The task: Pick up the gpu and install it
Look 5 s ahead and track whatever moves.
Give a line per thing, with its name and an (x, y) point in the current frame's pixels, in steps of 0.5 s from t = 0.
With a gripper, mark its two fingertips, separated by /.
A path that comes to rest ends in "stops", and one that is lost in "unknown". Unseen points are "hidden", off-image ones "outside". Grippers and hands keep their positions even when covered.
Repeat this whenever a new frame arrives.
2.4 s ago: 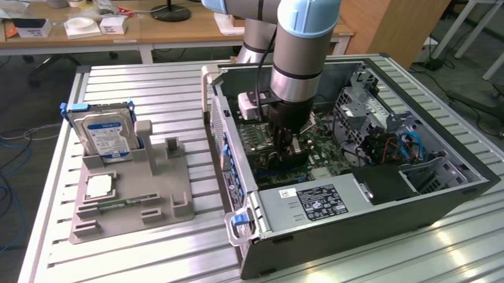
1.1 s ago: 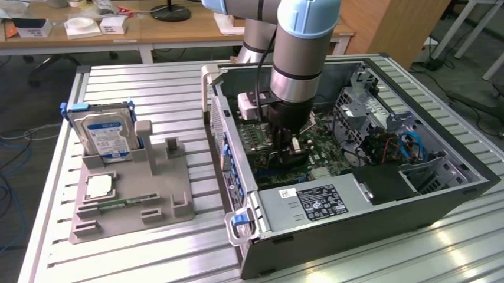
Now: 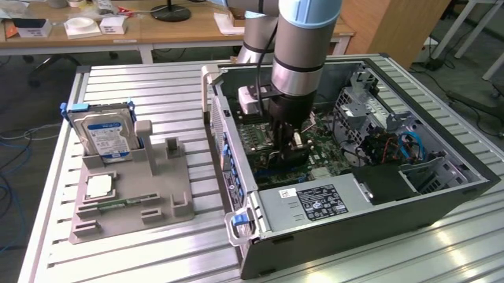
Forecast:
gripper: (277, 153)/(282, 164) (278, 151)/(283, 162) (279, 149)/(284, 159) (279, 146)/(284, 157) (280, 144)/(285, 155) (280, 143)/(286, 154) (282, 146)/(284, 151) stops

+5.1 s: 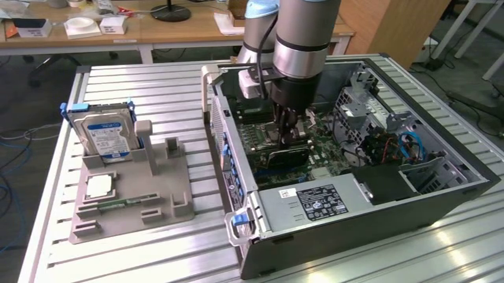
gripper: (282, 149)/(282, 149) (281, 149)/(281, 149) (274, 150)/(274, 150) (266, 151)/(266, 151) (259, 151)/(259, 151) (252, 151)/(252, 151) (249, 149)/(249, 149) (248, 146)/(248, 146) (245, 146)/(245, 146) stops

